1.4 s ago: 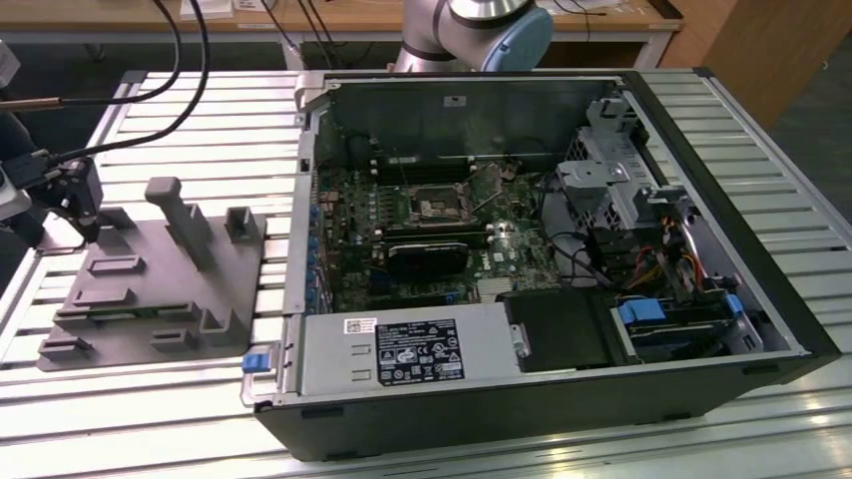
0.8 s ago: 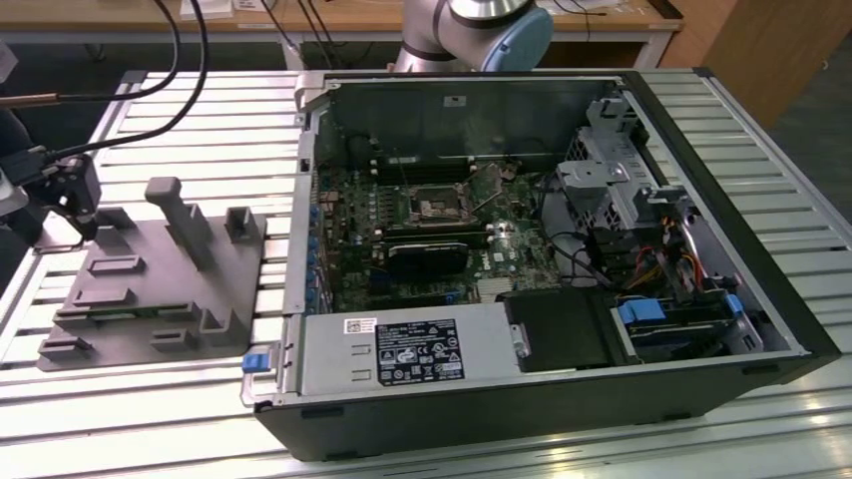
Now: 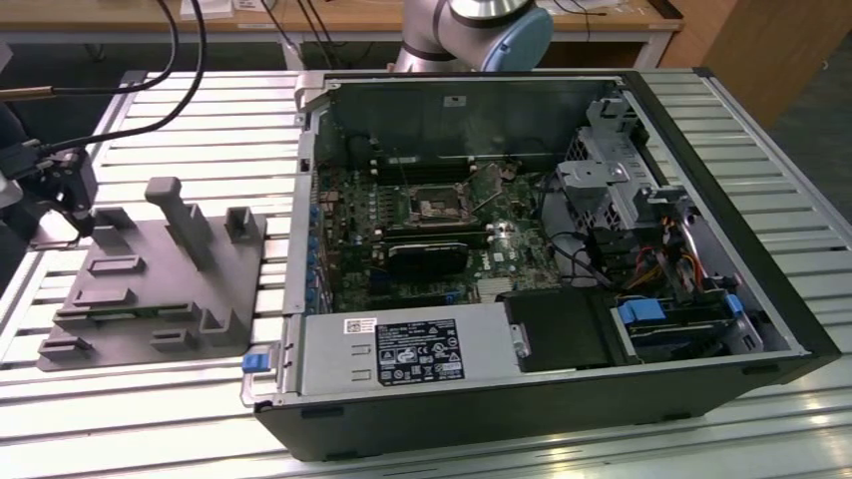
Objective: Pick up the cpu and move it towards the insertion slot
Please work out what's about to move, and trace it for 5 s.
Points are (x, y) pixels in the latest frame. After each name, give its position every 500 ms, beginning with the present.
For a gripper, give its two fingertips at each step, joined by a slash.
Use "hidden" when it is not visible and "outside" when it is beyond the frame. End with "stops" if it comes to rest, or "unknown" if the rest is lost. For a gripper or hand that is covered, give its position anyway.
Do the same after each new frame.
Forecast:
square silver CPU: (53, 229) (51, 226) (48, 224) (46, 222) (44, 219) (41, 217) (38, 214) (35, 211) (33, 208) (30, 205) (27, 201)
gripper: (87, 230)/(40, 234) (85, 228)/(37, 231) (82, 225)/(34, 228) (79, 222)/(31, 225) (77, 219)/(29, 223) (75, 217)/(26, 221) (73, 215)/(24, 218) (71, 212)/(21, 216) (68, 209)/(18, 213) (65, 206)/(14, 209) (62, 202)/(11, 206)

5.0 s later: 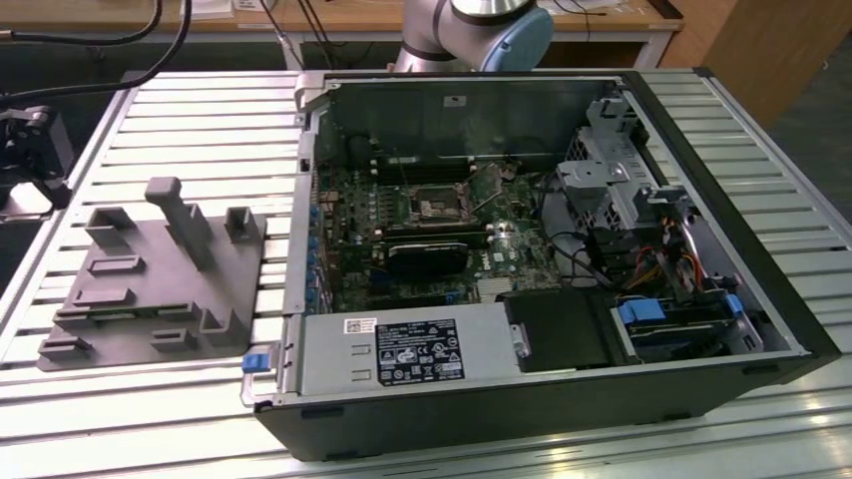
square silver CPU: (27, 201) (22, 197) (17, 193) (12, 188) (7, 181) (3, 175) (1, 169) (0, 165) (0, 162) stops
gripper: (62, 202)/(11, 206) (59, 199)/(7, 203) (56, 195)/(3, 199) (50, 189)/outside (44, 182)/outside (40, 177)/outside (34, 171)/outside (28, 164)/outside (25, 160)/outside (29, 160)/outside (32, 157)/outside

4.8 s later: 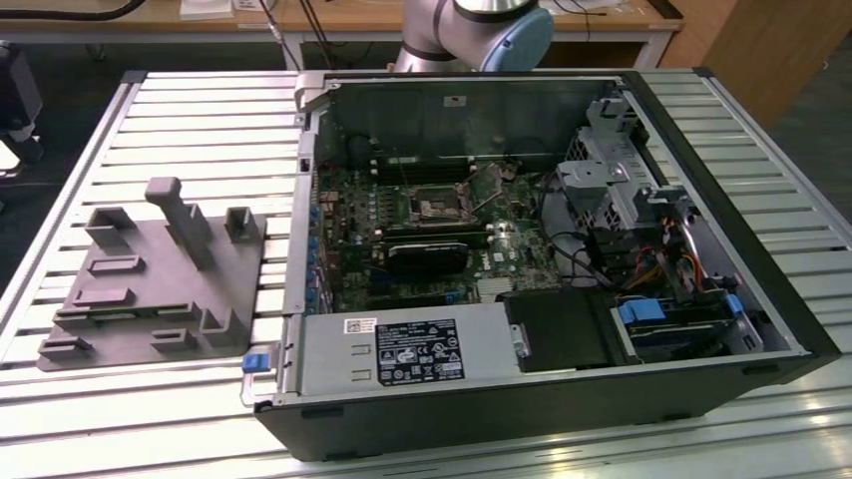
square silver CPU: (0, 157) (1, 154) (3, 150) (4, 147) (5, 144) (12, 143) (19, 142) (25, 142) (32, 141) (39, 141) (45, 141)
gripper: (32, 159)/outside (27, 151)/outside (26, 146)/outside (33, 145)/outside (42, 145)/outside (50, 145)/outside (57, 144)/outside (65, 144)/(6, 147) (72, 144)/(13, 147) (78, 144)/(20, 147) (84, 143)/(26, 147)

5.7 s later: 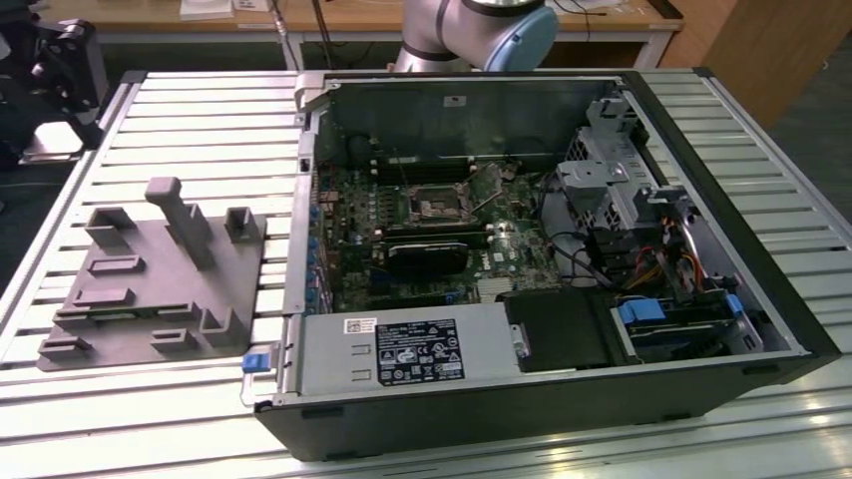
square silver CPU: (55, 141) (61, 141) (67, 140) (73, 140) (81, 140) (92, 140) (104, 139) (115, 138) (124, 138) (133, 137) (142, 137)
gripper: (93, 143)/(36, 146) (100, 143)/(42, 146) (105, 143)/(48, 146) (110, 143)/(53, 146) (118, 143)/(61, 145) (129, 142)/(73, 145) (140, 142)/(84, 145) (151, 141)/(95, 144) (162, 141)/(106, 144) (170, 141)/(115, 144) (178, 141)/(123, 144)

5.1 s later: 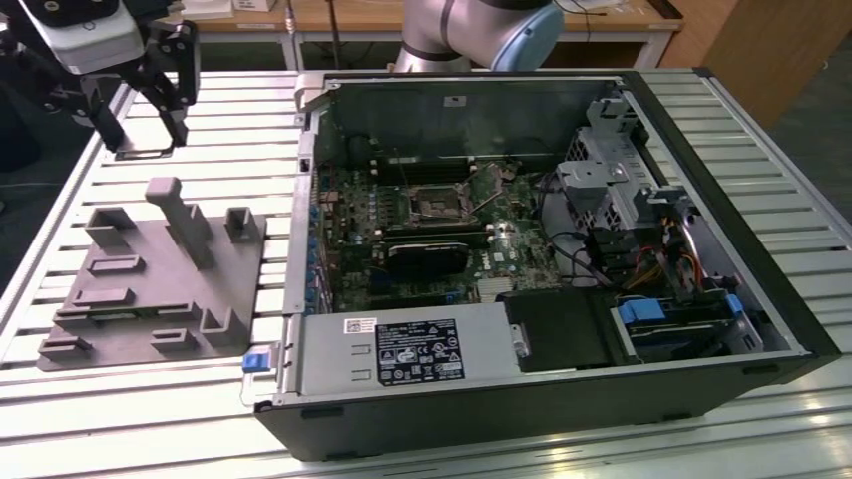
square silver CPU: (144, 137) (155, 137) (166, 136) (180, 136) (195, 135) (209, 133) (220, 132) (232, 131) (245, 130) (260, 128) (270, 127)
gripper: (180, 141)/(125, 144) (190, 140)/(136, 143) (200, 140)/(146, 143) (214, 139)/(160, 142) (229, 139)/(175, 141) (241, 137)/(188, 140) (252, 135)/(200, 138) (264, 134)/(212, 136) (277, 133)/(225, 135) (290, 132)/(239, 134) (300, 131)/(249, 134)

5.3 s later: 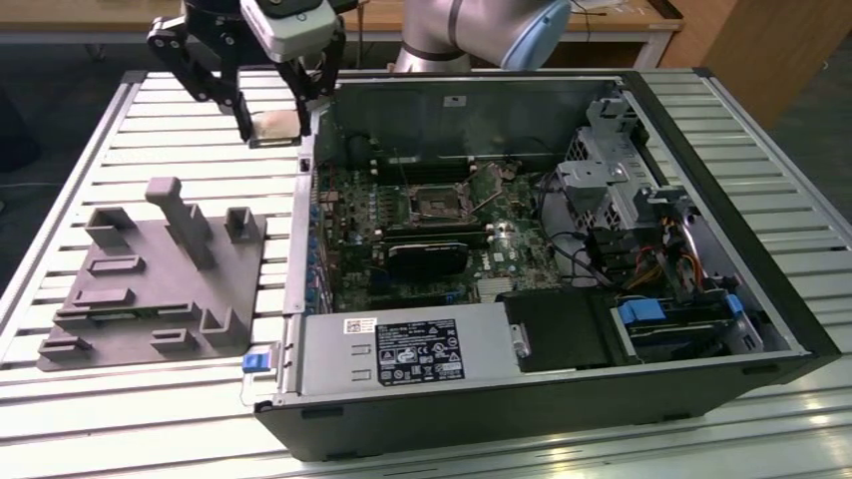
square silver CPU: (276, 126) (284, 126) (292, 125) (302, 125) (310, 124) (319, 121) (329, 117) (342, 113) (355, 109) (367, 106) (379, 102)
gripper: (305, 131)/(254, 133) (312, 130)/(261, 133) (320, 130)/(270, 133) (328, 130)/(278, 132) (337, 129)/(287, 131) (345, 126)/(297, 129) (356, 121)/(308, 124) (368, 117)/(321, 120) (380, 114)/(334, 116) (392, 110)/(346, 112) (404, 107)/(359, 109)

